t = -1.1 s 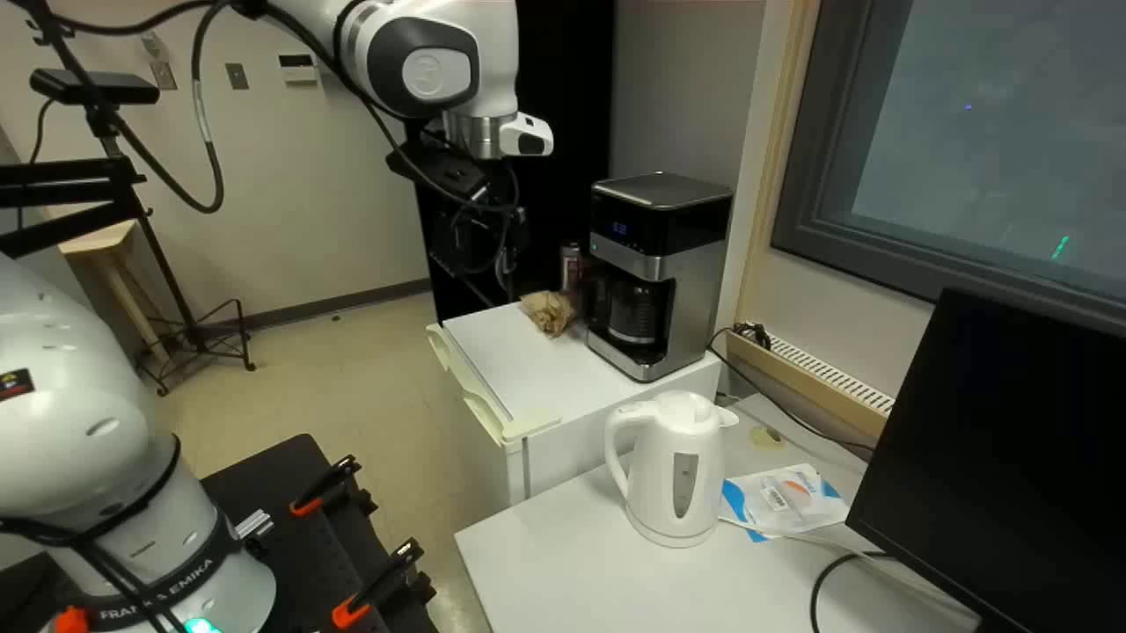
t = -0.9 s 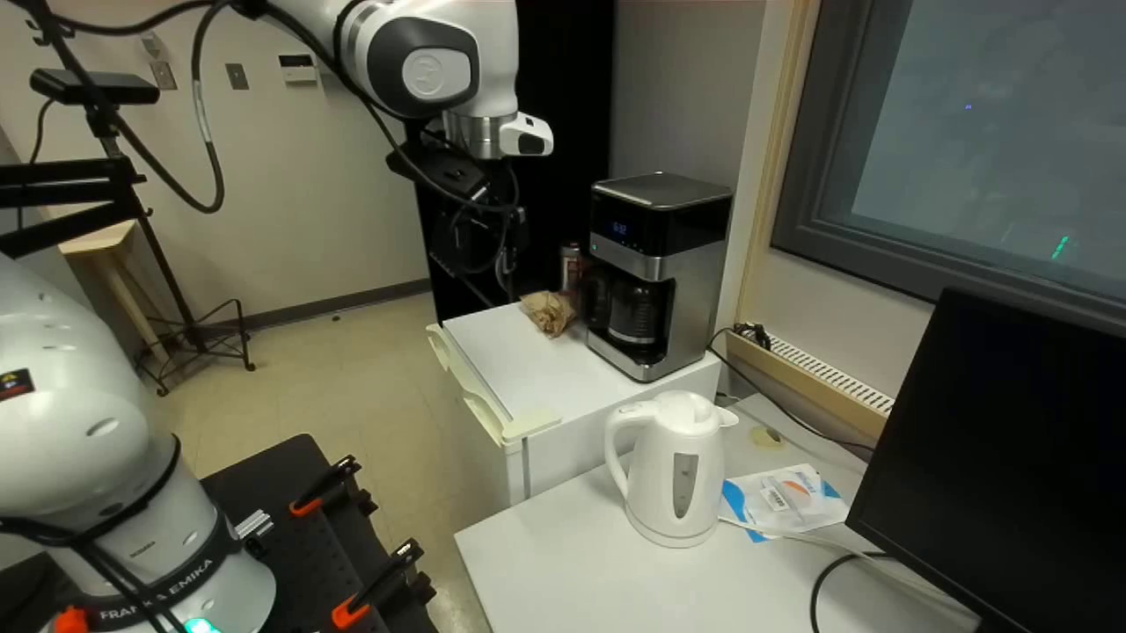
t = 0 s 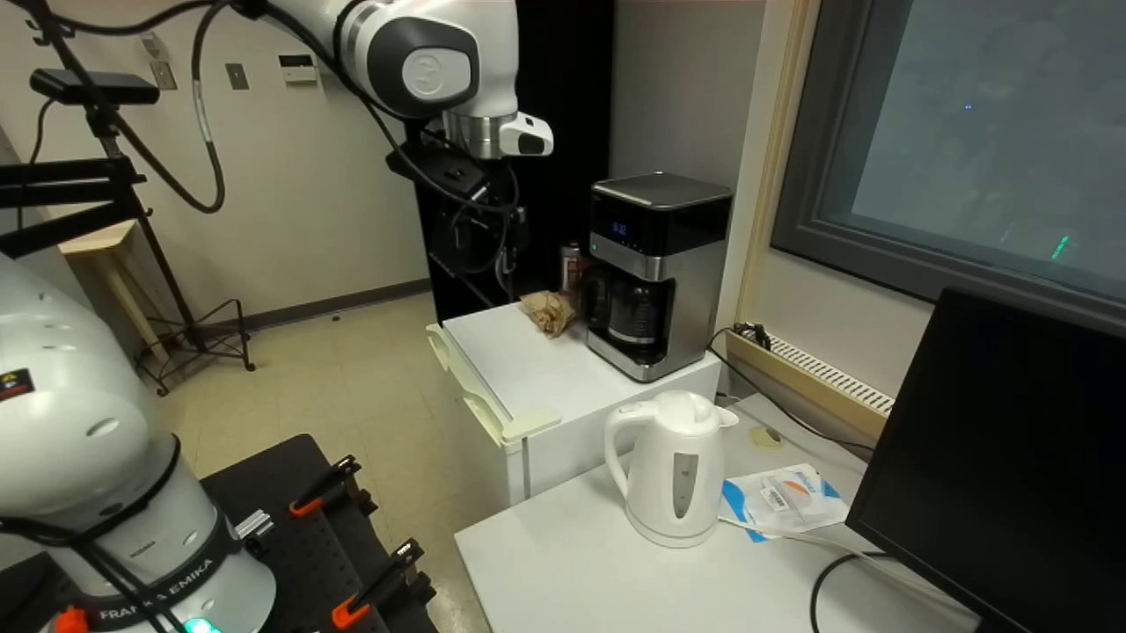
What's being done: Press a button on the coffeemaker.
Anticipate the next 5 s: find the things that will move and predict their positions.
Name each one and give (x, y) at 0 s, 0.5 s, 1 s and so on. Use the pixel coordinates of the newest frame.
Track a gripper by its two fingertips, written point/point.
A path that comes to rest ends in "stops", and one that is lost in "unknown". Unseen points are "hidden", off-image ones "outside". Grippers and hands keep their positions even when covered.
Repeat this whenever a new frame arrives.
gripper: (510, 271)/(468, 250) (518, 269)/(476, 250) (551, 263)/(507, 257) (580, 257)/(536, 265) (591, 257)/(567, 265) (575, 249)/(575, 249) (589, 249)/(587, 250) (614, 281)/(613, 281) (629, 278)/(628, 279) (629, 262)/(628, 263) (633, 256)/(631, 257)

